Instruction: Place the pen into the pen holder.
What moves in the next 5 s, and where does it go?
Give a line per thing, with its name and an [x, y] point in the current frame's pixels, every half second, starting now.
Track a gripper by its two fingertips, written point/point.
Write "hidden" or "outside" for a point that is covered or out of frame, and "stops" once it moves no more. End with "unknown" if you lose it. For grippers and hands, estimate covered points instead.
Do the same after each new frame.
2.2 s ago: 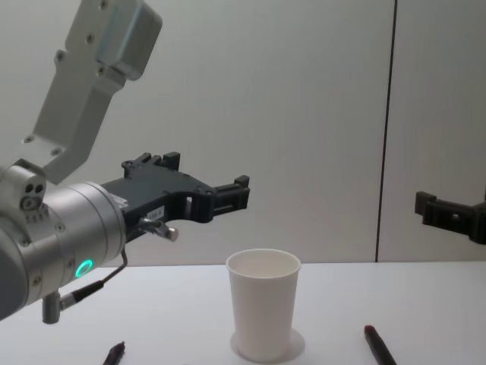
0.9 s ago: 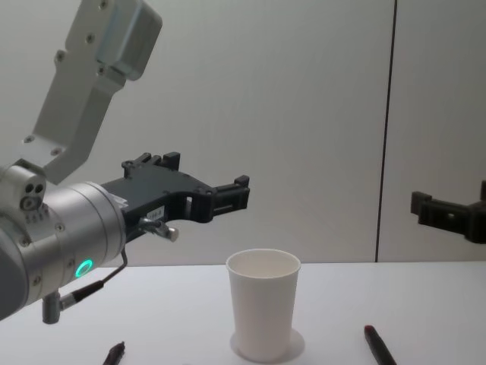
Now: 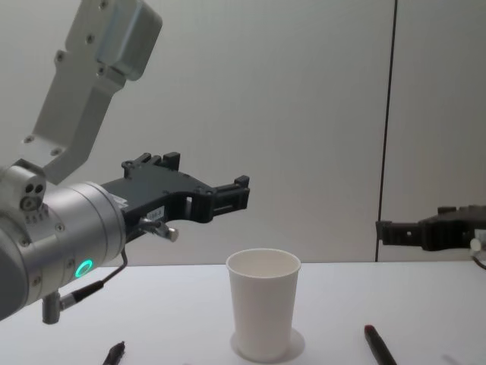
black marker with red ends: [384, 355] [384, 355] [384, 355] [384, 355] [384, 355] [384, 355] [384, 355] [384, 355] [384, 355] [388, 353] [392, 344]
right gripper: [380, 230]/[443, 215] [375, 261]/[435, 247] [366, 287]/[423, 271] [361, 305]/[416, 290] [355, 315]/[409, 302] [347, 318]/[401, 307] [345, 325]/[398, 313] [348, 331]/[397, 320] [359, 337]/[383, 331] [361, 331]/[376, 327] [359, 316]/[371, 311]

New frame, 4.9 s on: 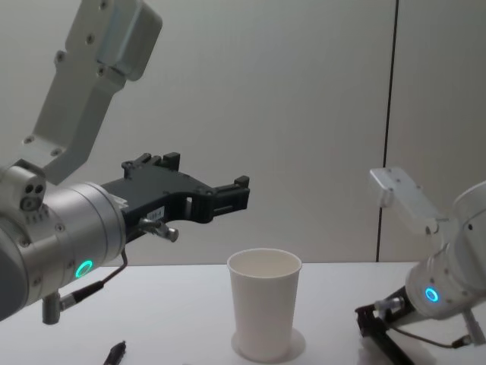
black marker with red ends: [393, 351] [384, 315] [369, 270] [346, 226] [314, 185] [286, 172] [268, 176] [260, 181] [259, 186] [259, 194] [259, 200]
right gripper: [361, 324]/[373, 319] [349, 283]/[360, 277] [333, 238]/[345, 232] [313, 191]/[325, 185] [286, 149]/[298, 143] [261, 135]/[274, 129] [244, 138]/[257, 132] [237, 142]/[251, 136] [236, 147]/[250, 142] [236, 154]/[250, 148] [237, 161]/[251, 155]

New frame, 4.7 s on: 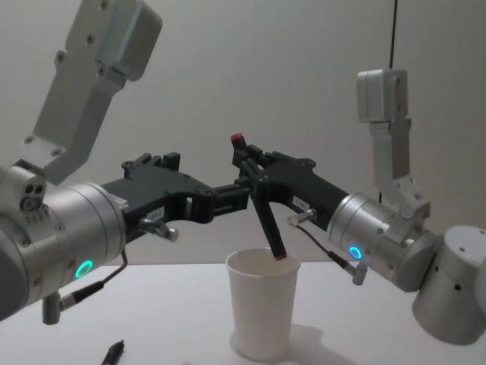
black marker with red ends: [259, 197] [260, 202] [254, 255] [250, 286] stops
left gripper: [173, 159]/[243, 182] [173, 159]/[243, 182] [173, 159]/[243, 182] [173, 159]/[243, 182] [173, 159]/[243, 182] [173, 159]/[243, 182] [173, 159]/[243, 182] [173, 159]/[243, 182] [173, 159]/[243, 182] [171, 167]/[240, 190] [167, 176]/[237, 200]
right gripper: [236, 157]/[251, 151] [237, 163]/[251, 157] [232, 170]/[259, 160] [239, 172]/[275, 161] [263, 168]/[303, 156] [286, 163]/[331, 152] [317, 161]/[365, 149] [360, 176]/[411, 159] [397, 203]/[450, 183] [415, 214]/[465, 194] [427, 221]/[475, 201]

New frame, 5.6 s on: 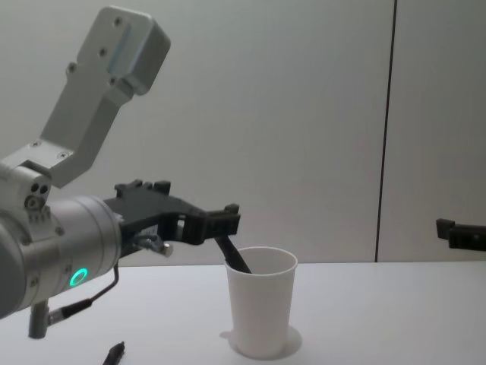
left gripper: [163, 188]/[232, 211] [134, 243]/[206, 263] [103, 299]/[176, 316] [77, 336]/[151, 351] [65, 346]/[139, 360] [59, 355]/[132, 363] [62, 361]/[136, 363] [70, 363]/[136, 363] [80, 363]/[128, 363] [90, 363]/[115, 363] [94, 363]/[105, 363]

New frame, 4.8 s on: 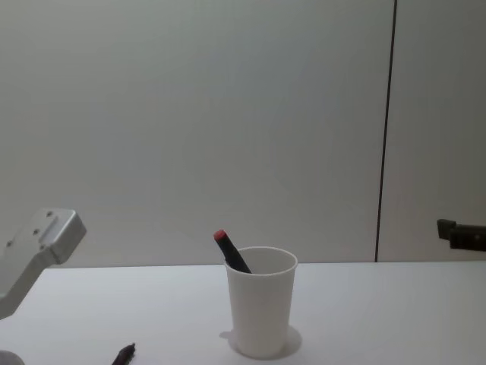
black and silver click pen: [121, 360] [104, 360] [107, 322] [126, 284] [168, 247] [211, 211] [252, 187] [288, 183] [323, 180] [353, 184] [363, 186]
left gripper: [96, 363]/[107, 363] [90, 363]/[102, 363] [91, 324]/[103, 328] [107, 286]/[120, 292] [146, 251]/[158, 258] [185, 217]/[197, 225] [223, 194]/[235, 203] [260, 190]/[271, 199] [294, 187]/[306, 197] [320, 193]/[331, 203] [329, 195]/[340, 205]

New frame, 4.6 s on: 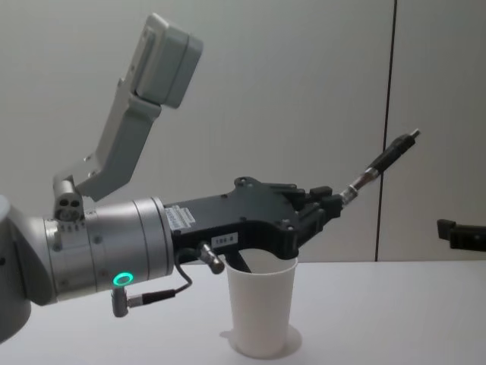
black and silver click pen: [358, 185] [364, 186] [369, 187] stops
left gripper: [325, 194]/[336, 204] [330, 195]/[341, 206] [335, 197]/[346, 208] stops
right gripper: [443, 229]/[484, 209] [444, 224]/[484, 207] [446, 219]/[484, 205] [450, 211]/[484, 203] [457, 199]/[484, 200] [464, 188]/[484, 197] [452, 177]/[476, 193] [427, 166]/[460, 188] [400, 162]/[438, 189] [375, 163]/[417, 196] [364, 154]/[407, 194]

